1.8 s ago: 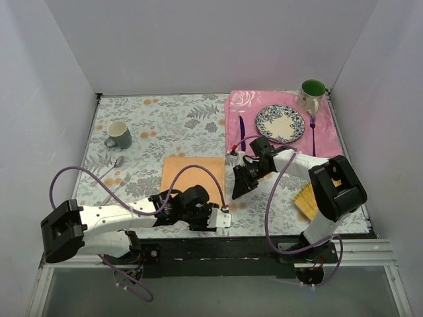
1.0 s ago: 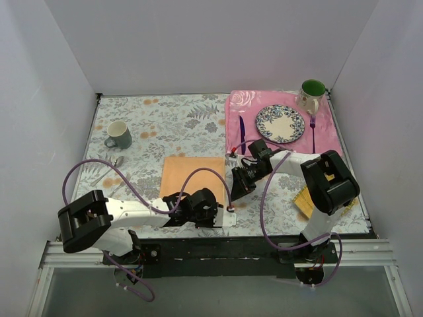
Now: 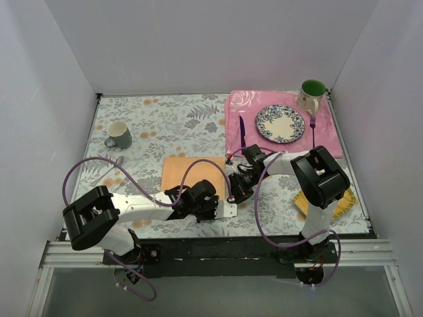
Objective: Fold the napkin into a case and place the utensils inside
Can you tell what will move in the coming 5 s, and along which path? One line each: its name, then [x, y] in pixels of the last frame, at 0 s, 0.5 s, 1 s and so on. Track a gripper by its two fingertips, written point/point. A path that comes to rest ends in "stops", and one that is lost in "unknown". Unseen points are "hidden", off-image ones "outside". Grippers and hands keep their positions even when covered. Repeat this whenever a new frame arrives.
robot's left gripper: [215, 214]/[215, 215] [213, 212]/[213, 219] [217, 212]/[217, 217] [219, 211]/[219, 213] [223, 207]/[223, 209] [221, 205]/[222, 212] [179, 173]/[182, 177] [179, 149]/[191, 155] [178, 148]/[187, 140] [180, 157]/[186, 144] [178, 162]/[184, 147]
robot's right gripper: [228, 206]/[229, 206] [228, 206]/[229, 206] [228, 206]/[230, 206] [229, 205]/[231, 205] [229, 205]/[231, 205] [229, 204]/[231, 203] [219, 179]/[220, 178] [204, 155]/[211, 147] [198, 137]/[205, 134] [188, 156]/[197, 159] [185, 155]/[193, 159]

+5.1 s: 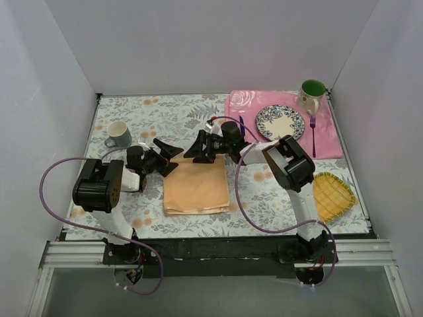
orange cloth napkin: [196, 185] [196, 185] [195, 184] [195, 184] [195, 184] [195, 184] [196, 183] [196, 183] [198, 178] [200, 173] [200, 173]
robot's left gripper: [177, 163]/[183, 149] [173, 163]/[179, 148] [173, 163]/[178, 148] [172, 163]/[178, 148] [172, 163]/[177, 148] [172, 163]/[177, 149] [175, 161]/[180, 149] [165, 160]/[170, 157] [170, 181]/[173, 170] [181, 186]/[185, 172] [183, 197]/[189, 182]
robot's right gripper: [184, 156]/[193, 160] [191, 154]/[199, 160] [202, 147]/[209, 156] [179, 145]/[183, 155] [183, 147]/[189, 159] [195, 143]/[200, 154] [194, 140]/[200, 148] [176, 161]/[182, 166] [180, 159]/[188, 165] [182, 156]/[190, 162] [182, 155]/[190, 161]

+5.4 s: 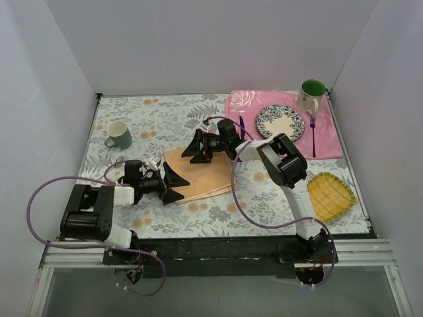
orange cloth napkin: [200, 173] [200, 173] [200, 173] [200, 174] [200, 174] [202, 173] [203, 179] [200, 185] [199, 181] [198, 184] [198, 184]
robot's left gripper: [184, 196]/[190, 183] [187, 182]/[192, 169] [186, 195]/[192, 181] [188, 198]/[194, 185] [185, 164]/[192, 163] [187, 181]/[196, 173] [186, 188]/[191, 184] [187, 165]/[192, 162] [182, 177]/[186, 175] [174, 186]/[177, 183] [181, 174]/[186, 178]
robot's right gripper: [182, 155]/[190, 161] [182, 155]/[190, 161] [182, 155]/[190, 161] [183, 155]/[190, 161] [179, 154]/[187, 156] [204, 167]/[209, 165] [210, 190]/[213, 190] [195, 199]/[197, 197] [212, 166]/[214, 165] [216, 188]/[219, 187] [208, 187]/[210, 186]

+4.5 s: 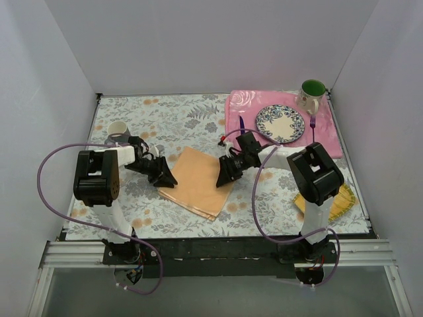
orange cloth napkin: [198, 184] [198, 184] [198, 184] [198, 184] [198, 184] [198, 184] [198, 184] [198, 184] [198, 185] [197, 189] [199, 193]
robot's left gripper: [174, 186]/[178, 183] [178, 175]/[183, 177] [203, 204]/[204, 211] [214, 213]/[213, 221] [216, 215]/[216, 221] [214, 216]/[214, 218] [215, 213]/[214, 222] [216, 212]/[216, 218] [217, 213]/[217, 214] [217, 217]/[217, 219] [219, 206]/[219, 207]
robot's right gripper: [216, 186]/[219, 185] [209, 190]/[211, 189] [209, 172]/[212, 170] [212, 182]/[215, 181] [212, 183]/[215, 182] [212, 183]/[215, 182] [212, 183]/[215, 182] [212, 183]/[215, 182] [212, 183]/[215, 182] [211, 191]/[214, 190] [210, 177]/[218, 174]

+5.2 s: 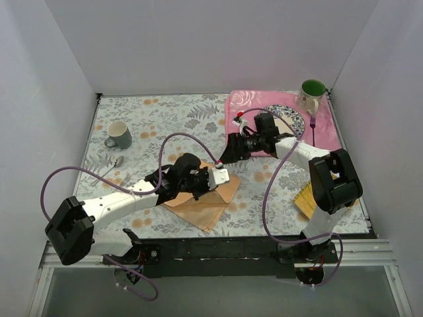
robot's left gripper: [215, 188]/[215, 190] [204, 169]/[204, 170] [201, 160]/[201, 161] [200, 157]/[200, 159] [198, 151]/[199, 153] [197, 155]/[197, 156] [196, 156]/[197, 157] [185, 141]/[193, 149] [189, 194]/[195, 187] [181, 191]/[186, 181] [176, 192]/[180, 182]
robot's right gripper: [218, 163]/[226, 161] [225, 166]/[234, 165] [227, 170]/[233, 170] [228, 172]/[231, 172] [225, 175]/[228, 175] [223, 175]/[225, 175] [221, 178]/[224, 178] [220, 178]/[222, 178] [210, 184]/[212, 183] [209, 186]/[211, 186] [211, 187]/[212, 187]

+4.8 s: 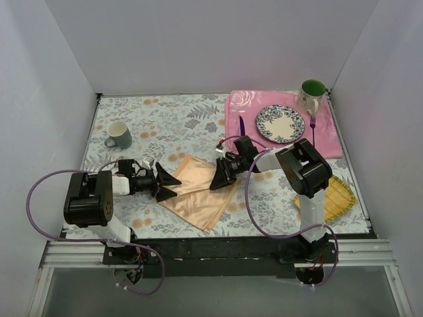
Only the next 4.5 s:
robot's left gripper: [176, 194]/[181, 183] [175, 188]/[179, 178] [173, 177]/[179, 169] [170, 189]/[179, 177] stops
robot's right gripper: [210, 188]/[212, 188] [209, 182]/[211, 183] [194, 168]/[200, 168] [179, 182]/[186, 186] [177, 183]/[185, 188] [174, 177]/[182, 185] [182, 176]/[190, 184] [193, 174]/[200, 182] [203, 165]/[209, 175] [209, 167]/[214, 176]

